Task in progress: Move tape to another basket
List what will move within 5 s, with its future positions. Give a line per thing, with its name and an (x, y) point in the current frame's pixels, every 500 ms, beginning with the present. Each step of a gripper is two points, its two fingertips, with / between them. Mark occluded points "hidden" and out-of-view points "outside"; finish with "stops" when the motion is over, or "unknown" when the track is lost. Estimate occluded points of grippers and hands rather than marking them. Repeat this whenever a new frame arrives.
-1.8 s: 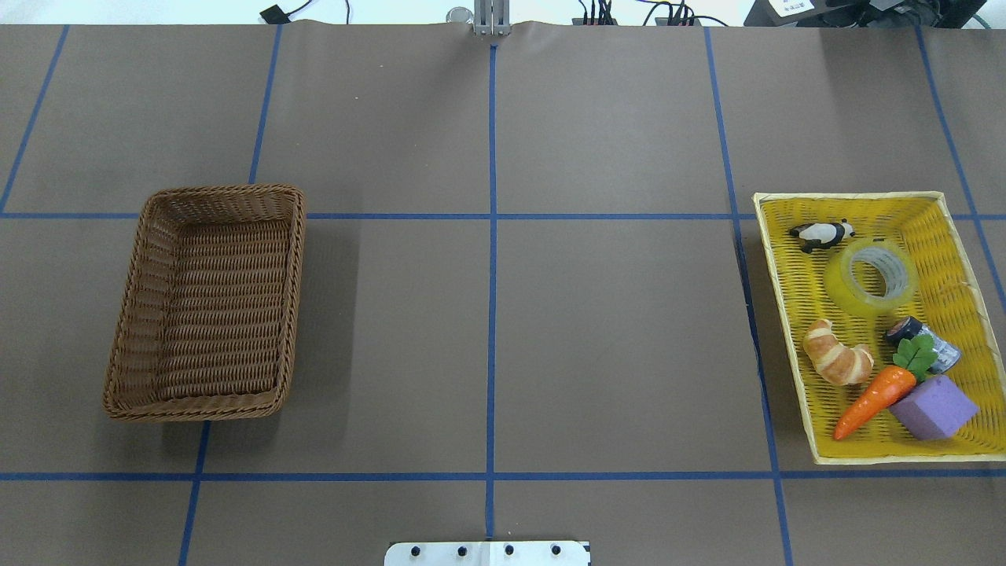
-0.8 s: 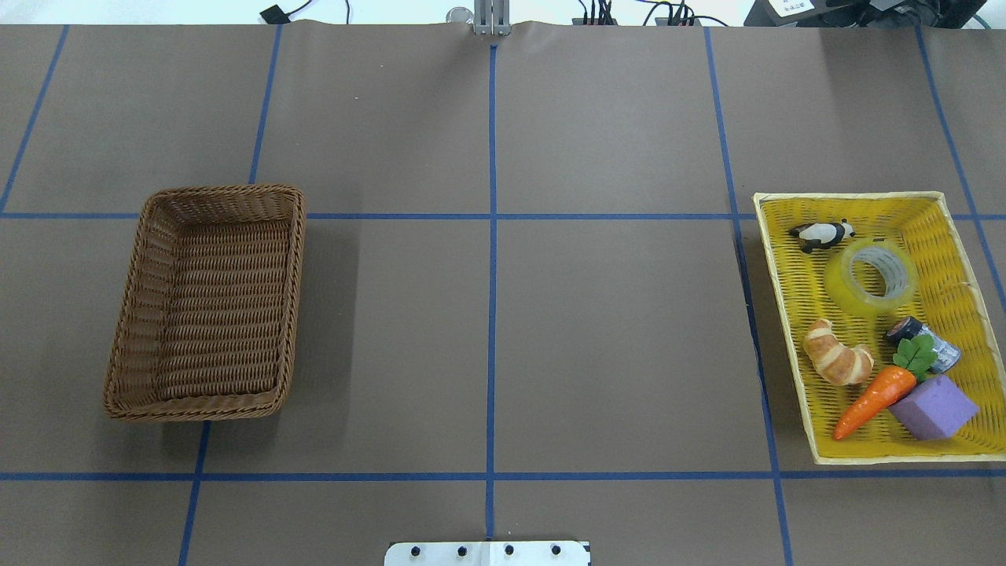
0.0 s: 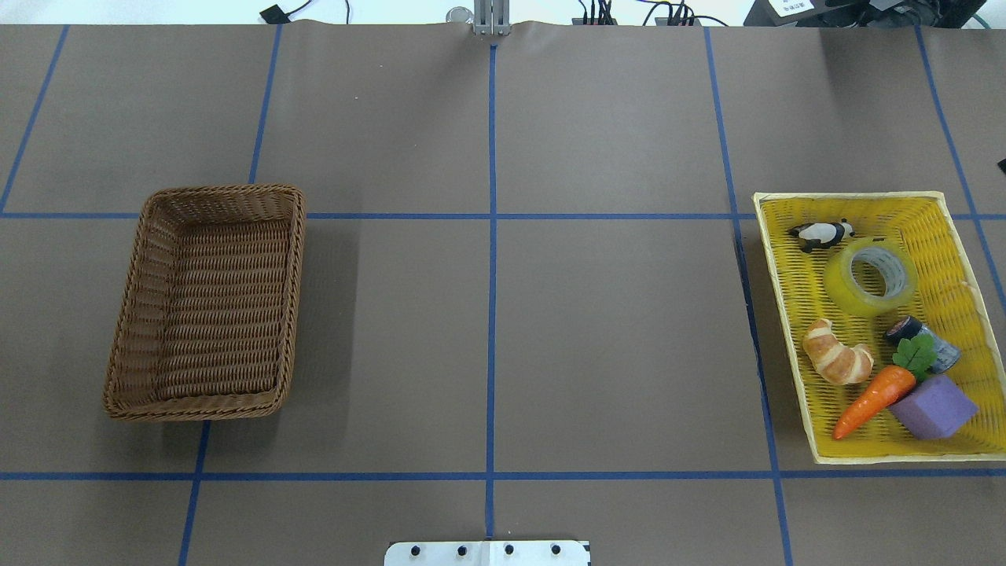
yellow tape roll: (871, 277) (871, 277) (871, 277) (871, 277) (861, 272) (862, 247) (844, 200) (747, 170) (638, 144) (545, 181) (466, 226)
robot's right gripper: (982, 178)/outside (911, 229)/(950, 201) (892, 251)/(927, 223) (874, 268)/(905, 241) (874, 260)/(887, 249) (878, 235)/(886, 228) (867, 187)/(876, 182) (757, 141)/(769, 140) (656, 143)/(668, 144) (570, 182)/(581, 184) (497, 238)/(506, 242)

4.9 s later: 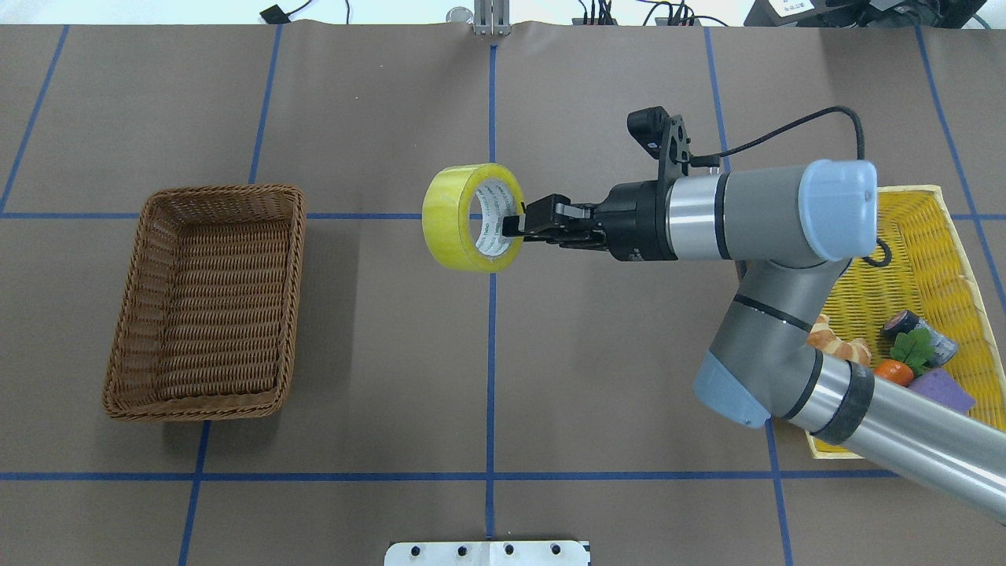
yellow tape roll: (473, 217) (440, 261) (414, 298) (401, 316) (395, 318) (393, 318) (393, 318) (393, 318) (393, 318) (392, 318) (385, 323)
robot's left gripper: outside outside (24, 164)/(10, 132) (102, 162)/(65, 108) (243, 192)/(200, 136) (338, 265)/(304, 212) (374, 301)/(345, 250) (387, 307)/(370, 274) (397, 314)/(381, 281) stops
robot's right gripper: (507, 226)/(517, 230) (464, 281)/(473, 284) (442, 313)/(450, 315) (432, 324)/(439, 326) (427, 325)/(434, 327) stops

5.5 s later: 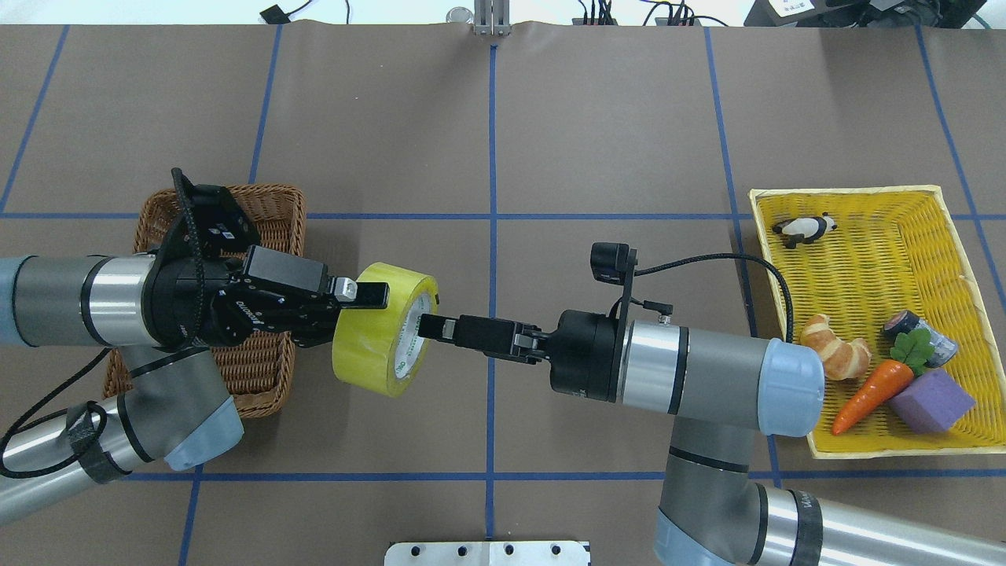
yellow tape roll: (385, 329) (380, 332) (363, 304) (323, 221) (245, 164) (178, 165) (166, 207) (184, 246) (190, 276) (192, 282) (226, 310)
robot's left gripper: (394, 310)/(385, 291) (390, 308)/(385, 297) (376, 286)/(372, 275) (345, 196)/(346, 184) (266, 141)/(272, 132) (195, 156)/(204, 152) (195, 203)/(206, 201) (218, 248)/(232, 248) (228, 276)/(243, 278) (225, 281)/(241, 283) (197, 274)/(250, 281)
robot's right gripper: (421, 325)/(437, 329) (427, 323)/(450, 329) (509, 274)/(531, 283) (596, 178)/(627, 183) (699, 101)/(748, 91) (807, 92)/(863, 61) (891, 101)/(943, 67) (915, 120)/(965, 93) (961, 138)/outside (998, 172)/outside outside

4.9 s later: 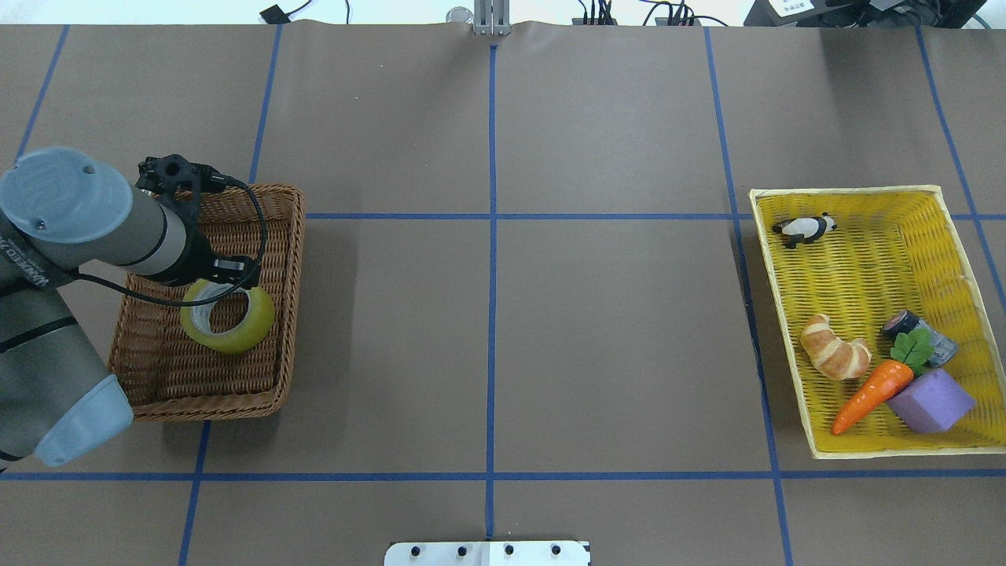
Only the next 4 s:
robot's left gripper: (203, 275)/(249, 281) (163, 252)/(227, 262) outside/(62, 208) outside outside outside outside stops

